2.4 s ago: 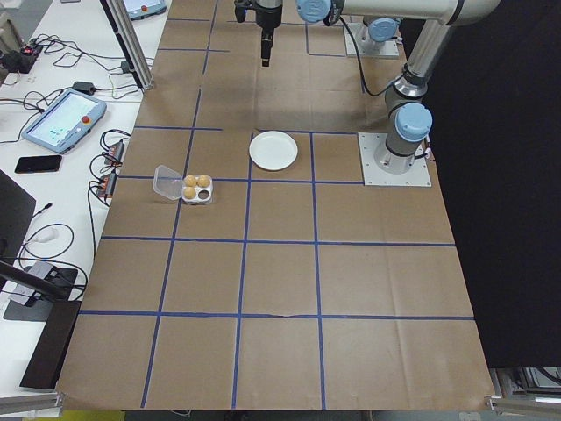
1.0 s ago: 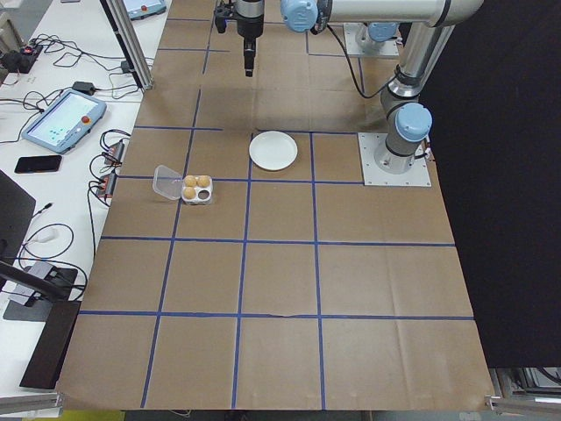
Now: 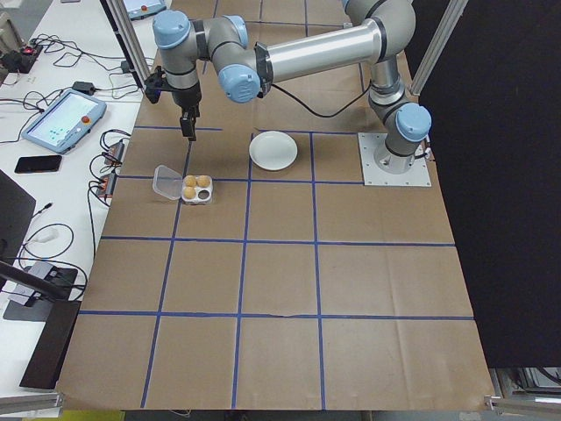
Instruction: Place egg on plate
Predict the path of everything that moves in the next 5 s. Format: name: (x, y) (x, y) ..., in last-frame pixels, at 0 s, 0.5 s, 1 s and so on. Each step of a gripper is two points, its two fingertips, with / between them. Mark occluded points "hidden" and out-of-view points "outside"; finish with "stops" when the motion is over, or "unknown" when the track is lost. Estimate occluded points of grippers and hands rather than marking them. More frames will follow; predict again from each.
brown egg: (203, 182) (203, 182) (203, 182) (203, 182) (203, 182) (203, 182) (202, 180) (202, 175) (226, 160) (251, 145) (267, 140)
robot's left gripper: (193, 139)/(197, 118) (195, 164)/(200, 142) (202, 184)/(206, 164) (206, 189)/(209, 169) (202, 193)/(206, 174) (203, 191)/(206, 178) (203, 186)/(204, 182) (203, 178)/(203, 175) (216, 154)/(216, 152) (251, 132)/(251, 130) (270, 145)/(270, 143)

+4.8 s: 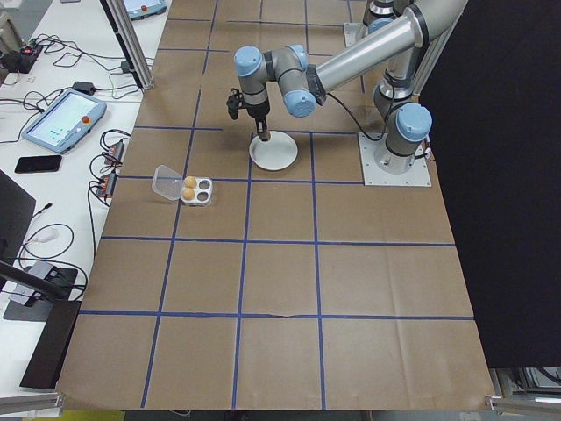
brown egg: (265, 137) (269, 144) (270, 150) (265, 152) (261, 155) stops
robot's left gripper: (266, 138)/(265, 136) (273, 154)/(272, 139) (271, 153)/(270, 135) (264, 139)/(264, 121) (236, 139)/(238, 120) (202, 161)/(206, 140) (191, 173)/(205, 154) (183, 176)/(207, 163) (172, 172)/(200, 166) (169, 183)/(195, 178) (170, 188)/(196, 184)

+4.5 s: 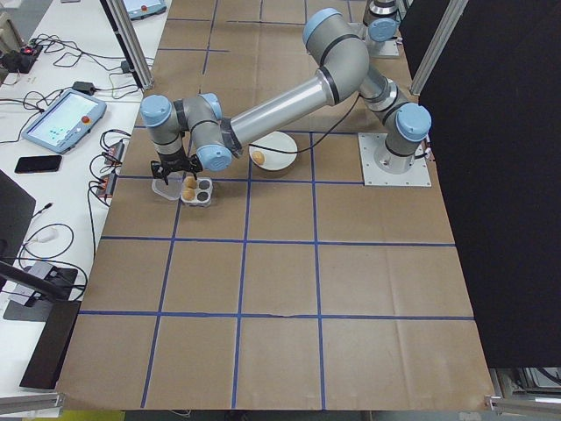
brown egg: (188, 194) (188, 194) (188, 194) (188, 194) (188, 194) (188, 194) (189, 193) (190, 185) (191, 177) (210, 163) (243, 144)
robot's left gripper: (169, 183)/(195, 178) (170, 188)/(196, 184) (172, 190)/(198, 185) (177, 192)/(202, 187) (180, 196)/(203, 191) (183, 197)/(201, 192) (185, 196)/(199, 193) (187, 196)/(196, 193) (183, 185)/(193, 183) (203, 163)/(213, 159) (245, 144)/(251, 138)

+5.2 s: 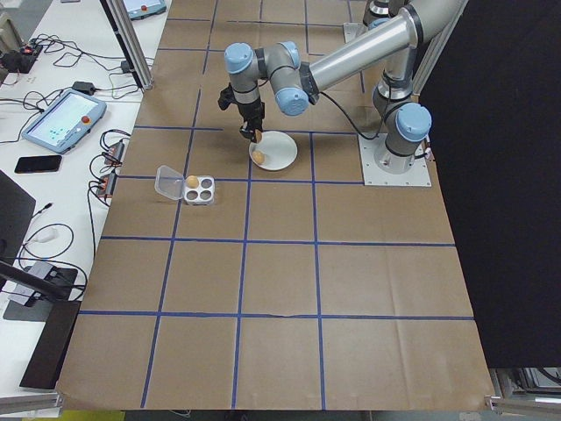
brown egg: (256, 137) (260, 141) (265, 145) (270, 148) (275, 150) (279, 153) stops
robot's left gripper: (256, 141)/(259, 134) (264, 149)/(266, 140) (263, 150)/(266, 133) (256, 139)/(259, 122) (247, 128)/(247, 110) (206, 148)/(206, 128) (172, 175)/(176, 154) (187, 187)/(191, 167) (191, 191)/(195, 174) (192, 189)/(195, 178) (192, 186)/(194, 182)

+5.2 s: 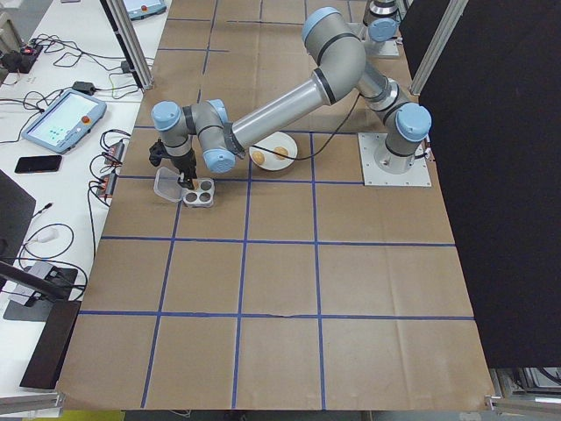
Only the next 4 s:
brown egg: (191, 182) (214, 166) (236, 150) (259, 133) (261, 140) (260, 146) stops
robot's left gripper: (193, 184)/(193, 183) (192, 175)/(192, 175) (214, 147)/(214, 147) (260, 131)/(260, 131) (275, 147)/(274, 133) (267, 148)/(267, 130) (260, 126)/(258, 108) (267, 93)/(264, 75) (267, 74)/(264, 57)

